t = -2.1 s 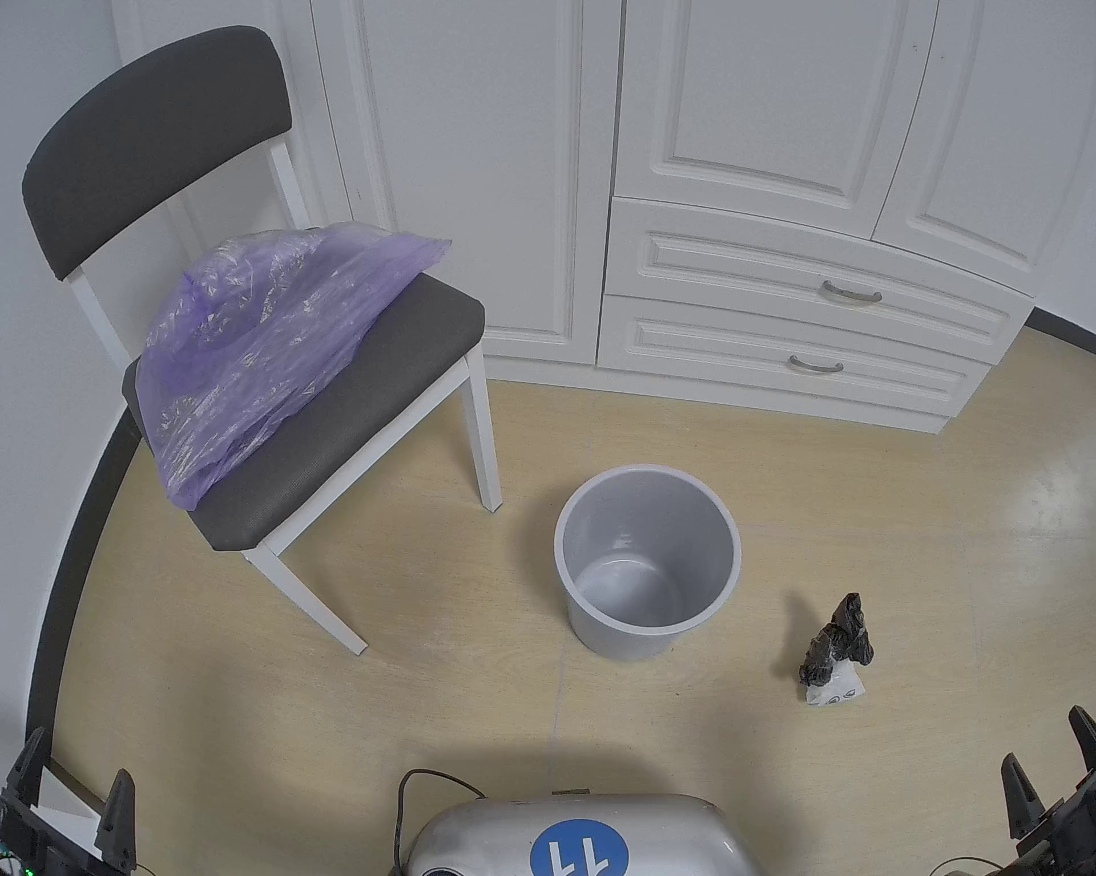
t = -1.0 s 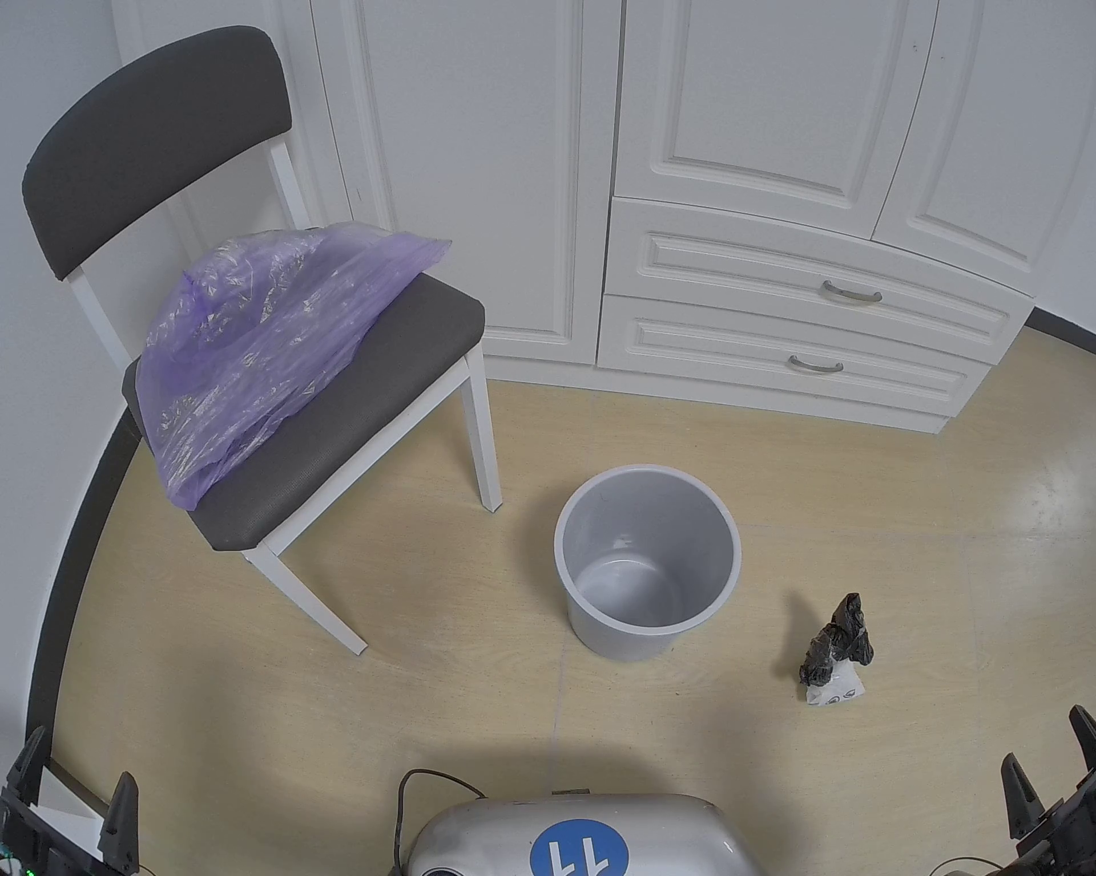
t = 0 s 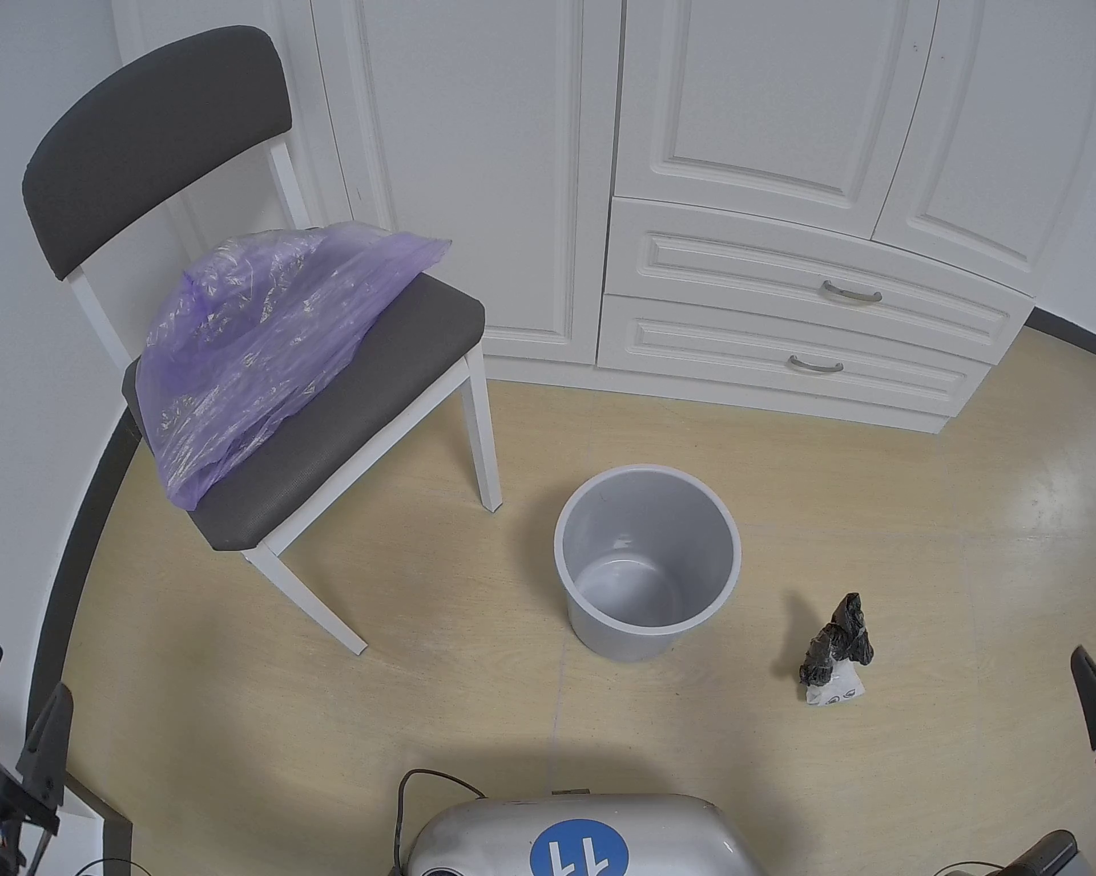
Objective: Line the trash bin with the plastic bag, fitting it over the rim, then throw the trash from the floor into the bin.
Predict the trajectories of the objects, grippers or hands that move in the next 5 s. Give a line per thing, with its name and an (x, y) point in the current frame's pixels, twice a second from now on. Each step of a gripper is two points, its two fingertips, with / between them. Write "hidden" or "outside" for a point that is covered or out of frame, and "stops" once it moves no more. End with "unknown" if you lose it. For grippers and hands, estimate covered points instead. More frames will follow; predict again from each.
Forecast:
robot's left gripper: outside/(63, 686) (58, 556)/(142, 577) (69, 534)/(156, 563) (58, 515)/(145, 556) (62, 501)/(148, 548) (79, 497)/(164, 554) (105, 450)/(187, 503) (122, 429)/(199, 480) (134, 408)/(209, 455) (111, 347)/(189, 386) (108, 348)/(186, 387)
robot's right gripper: (1077, 651)/outside (1038, 511)/(1077, 494) (1011, 529)/(1049, 483) (1056, 472)/outside (1031, 504)/(1091, 431) (1003, 466)/(1054, 440) (958, 447)/(997, 450) (951, 437)/(986, 450) (952, 432)/(987, 446) (954, 423)/(987, 440) (955, 421)/(988, 438)

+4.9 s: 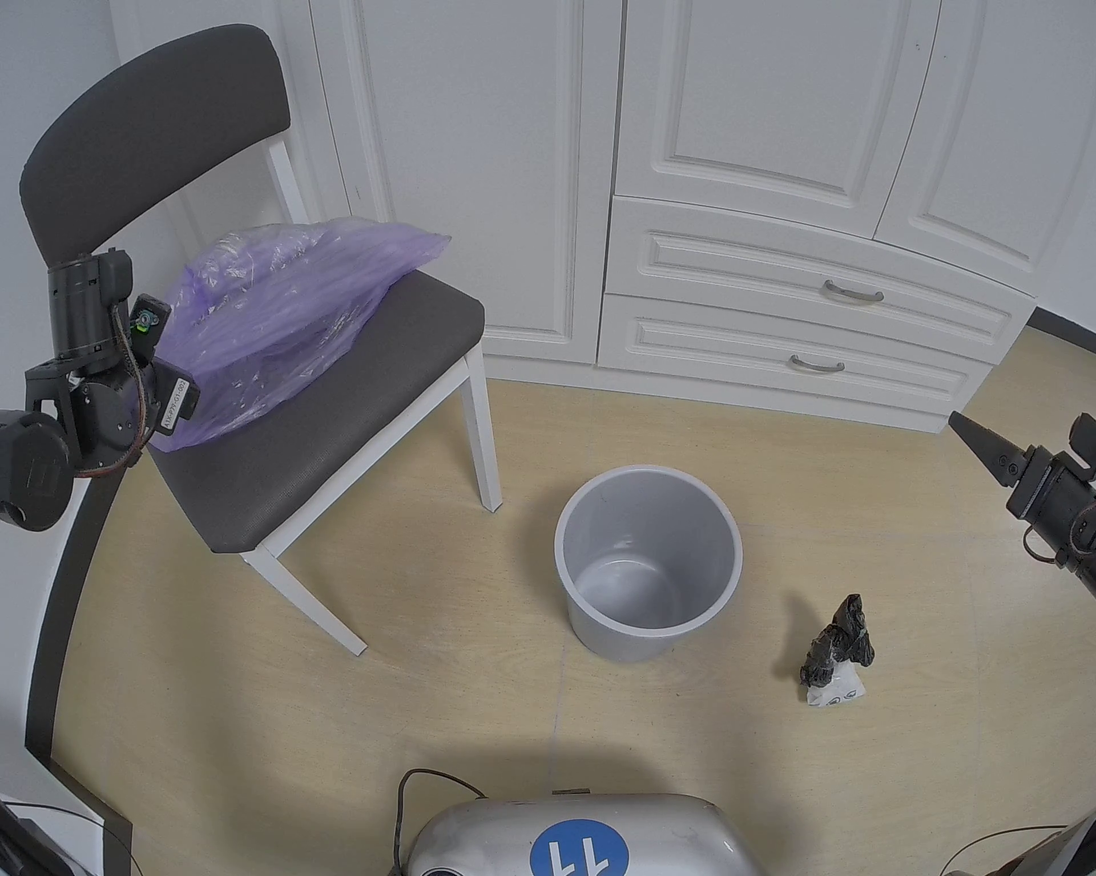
purple plastic bag: (271, 322) (272, 327) (275, 328) (275, 324) (273, 324) (269, 333) (278, 355) (296, 377) (307, 390) (316, 400) (325, 411)
robot's left gripper: (103, 341)/(183, 379) (122, 371)/(197, 411) (130, 377)/(205, 416) (167, 393)/(173, 397) (158, 381)/(162, 383) (123, 369)/(128, 371) (139, 363)/(145, 364) (138, 344)/(144, 345) (149, 331)/(155, 332) (167, 332)/(173, 334) (171, 291)/(178, 292)
robot's right gripper: (955, 420)/(988, 437) (953, 423)/(986, 440) (950, 426)/(983, 443) (949, 429)/(982, 445) (937, 465)/(979, 454) (954, 454)/(995, 438) (959, 434)/(1012, 435) (933, 490)/(1001, 478) (932, 415)/(1002, 411) (869, 476)/(955, 430) (888, 496)/(967, 439)

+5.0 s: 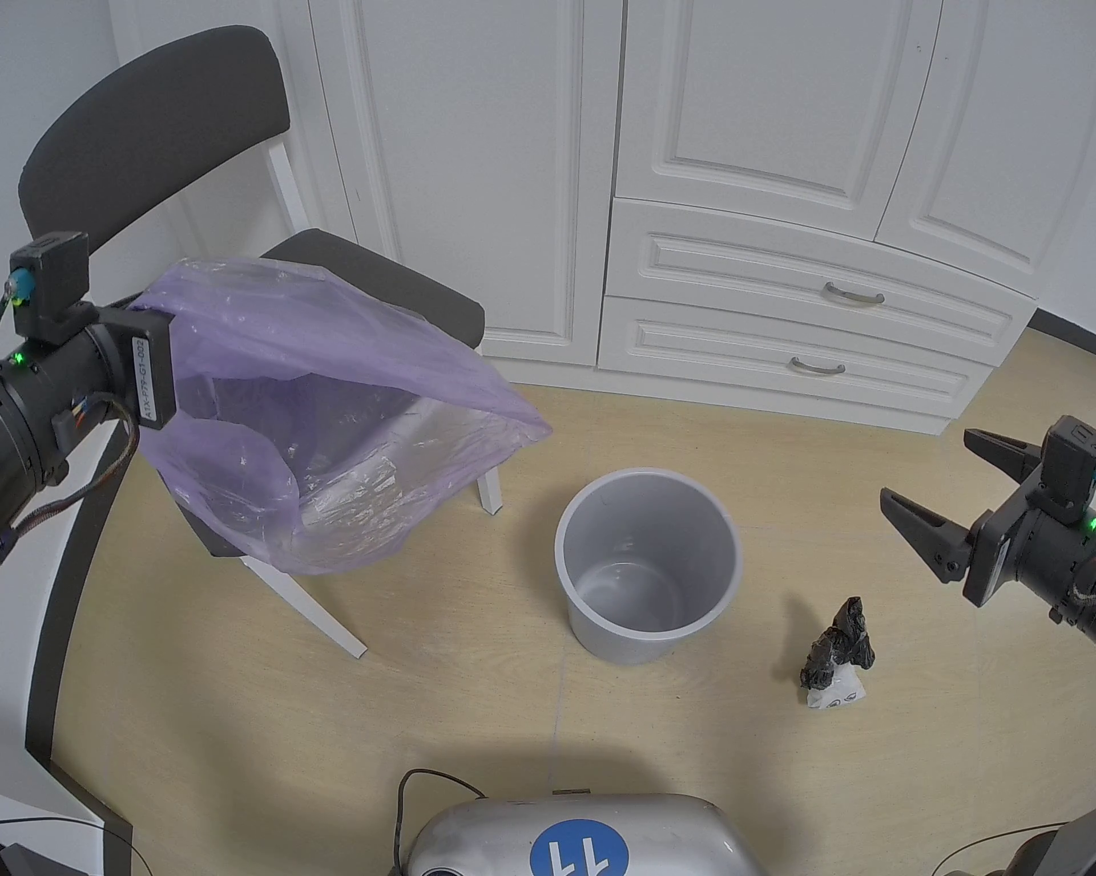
purple plastic bag: (325, 411) (310, 402) (317, 400) (324, 398) (335, 385) (349, 356) (384, 364) (385, 367) (372, 366) stops
robot's left gripper: (171, 291)/(178, 292) (200, 198)/(207, 199) (248, 130)/(255, 130) (253, 118)/(260, 118) (252, 116)/(260, 116) (251, 122)/(259, 122) (266, 144)/(274, 144) (260, 134)/(267, 134) stops
robot's right gripper: (888, 496)/(967, 439) (816, 537)/(892, 518) (670, 708)/(762, 652) (488, 792)/(600, 737) (432, 642)/(547, 640) (579, 402)/(655, 458) (534, 450)/(600, 514) (571, 437)/(631, 503) (570, 448)/(631, 511) (551, 443)/(605, 505) (547, 462)/(598, 519)

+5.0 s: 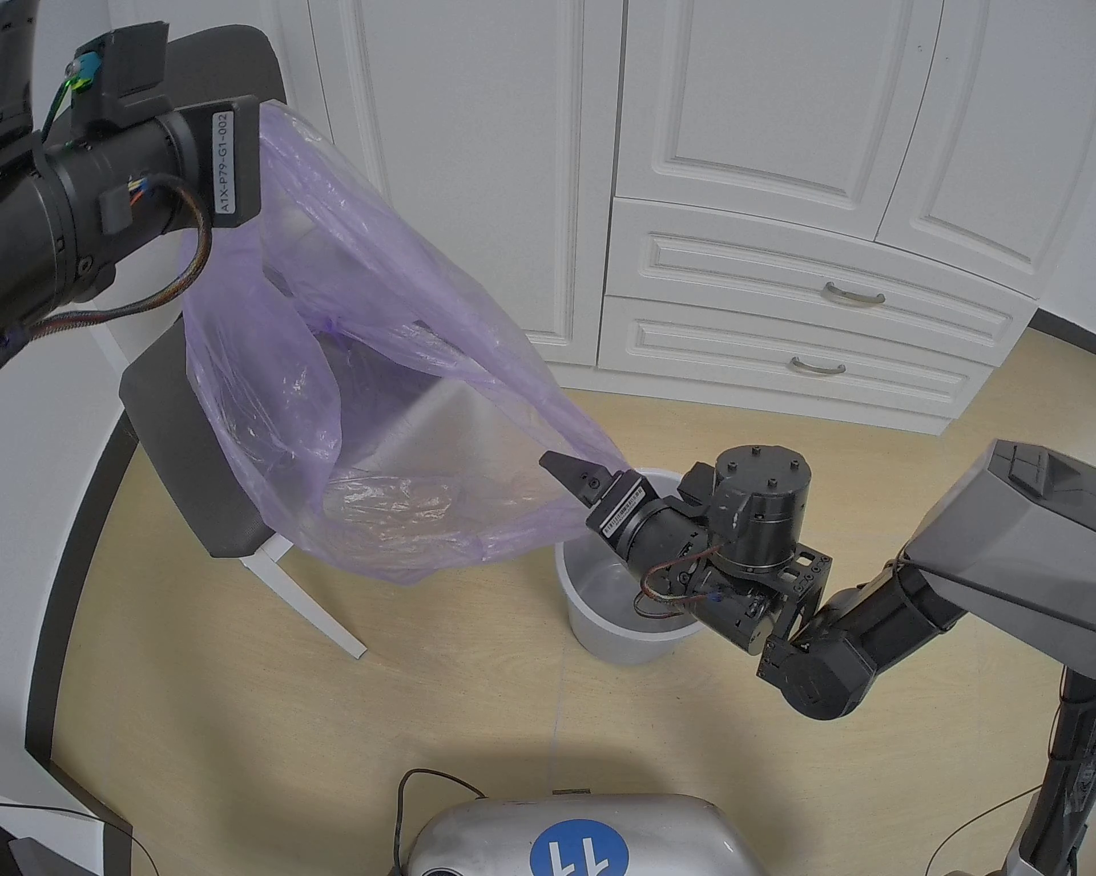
purple plastic bag: (368, 368) (362, 368) (367, 375) (390, 434) (416, 506) (443, 578) (437, 600) (423, 610) (437, 593) (512, 526) (569, 503)
robot's left gripper: (259, 127)/(266, 126) (257, 121)/(265, 120) (259, 127)/(267, 126) (265, 170)/(273, 169) (244, 346)/(250, 347) (140, 481)/(146, 481) (106, 551)/(110, 551) (82, 546)/(86, 546) (146, 472)/(150, 471) (261, 403)/(266, 402) (309, 412)/(314, 411)
robot's right gripper: (547, 462)/(598, 519) (545, 476)/(597, 530) (557, 502)/(576, 521) (573, 524)/(577, 526) (664, 530)/(668, 530) (695, 511)/(699, 511) (656, 559)/(661, 558) (653, 557)/(658, 556) (688, 517)/(692, 517) (745, 479)/(749, 479) (821, 492)/(825, 490)

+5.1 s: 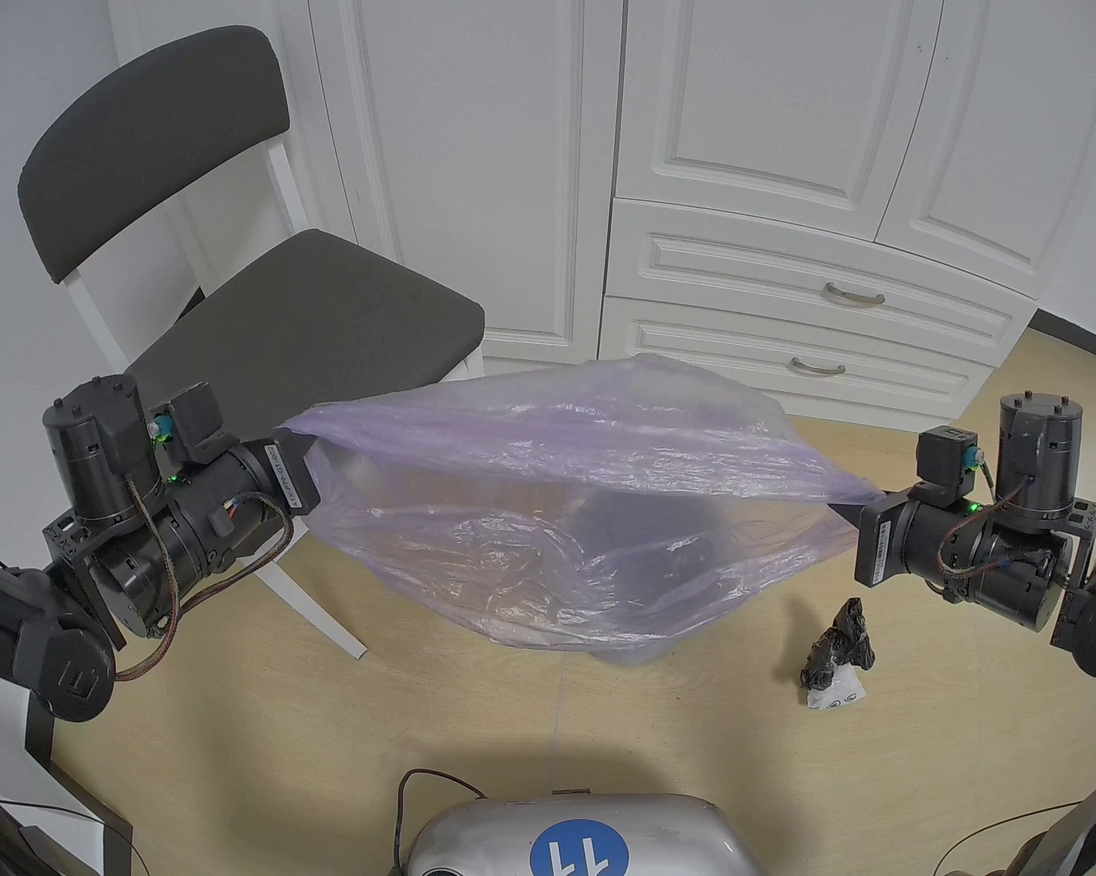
purple plastic bag: (579, 501) (589, 523) (578, 515) (580, 520) (595, 533) (608, 530) (621, 528) (634, 523) (650, 518) (676, 520) (676, 536)
robot's left gripper: (314, 421)/(319, 420) (310, 435)/(315, 434) (292, 431)/(297, 430) (310, 434)/(315, 434) (368, 407)/(373, 408) (550, 365)/(557, 366) (625, 386)/(631, 387) (664, 390)/(670, 391) (702, 410)/(707, 411) (742, 420)/(748, 421) (718, 461)/(723, 461)
robot's right gripper: (831, 496)/(835, 495) (866, 501)/(870, 499) (886, 510)/(890, 508) (860, 520)/(864, 517) (850, 513)/(854, 511) (806, 500)/(810, 497) (693, 516)/(697, 513) (667, 536)/(671, 534) (718, 535)/(721, 533) (777, 529)/(781, 528) (788, 525)/(791, 524)

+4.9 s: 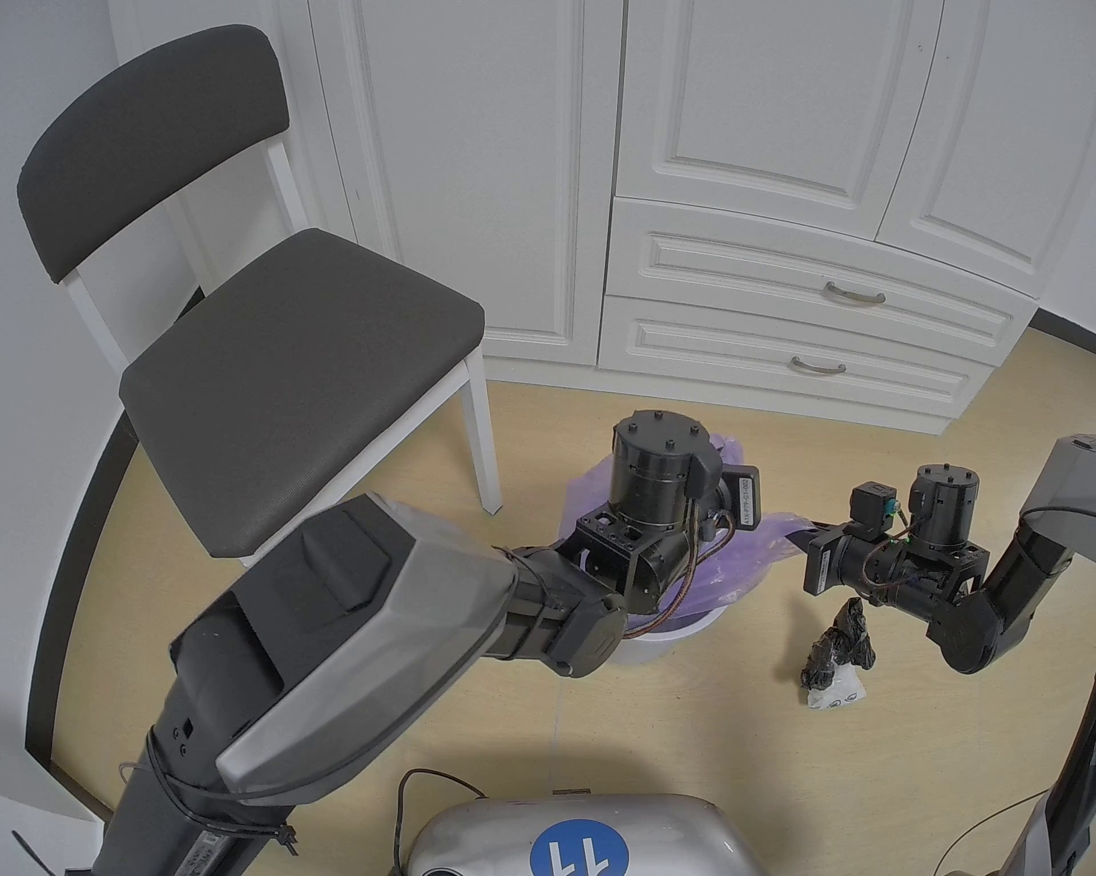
purple plastic bag: (676, 532) (675, 551) (674, 556) (667, 552) (654, 559) (655, 557) (664, 546) (675, 537) (682, 542) (676, 565) (671, 575)
robot's left gripper: (724, 453)/(729, 453) (726, 489)/(731, 489) (696, 511)/(700, 511) (653, 466)/(657, 466) (591, 502)/(595, 502) (536, 523)/(541, 523) (518, 481)/(523, 481) (524, 469)/(528, 469) (525, 467)/(529, 467) (506, 539)/(510, 540) (471, 572)/(475, 573)
robot's right gripper: (784, 527)/(787, 525) (765, 545)/(768, 543) (761, 547)/(764, 545) (740, 537)/(743, 536) (705, 528)/(709, 527) (757, 512)/(760, 512) (820, 537)/(823, 536) (842, 545)/(845, 544) (859, 548)/(862, 547) (861, 559)/(864, 558) (866, 580)/(869, 579)

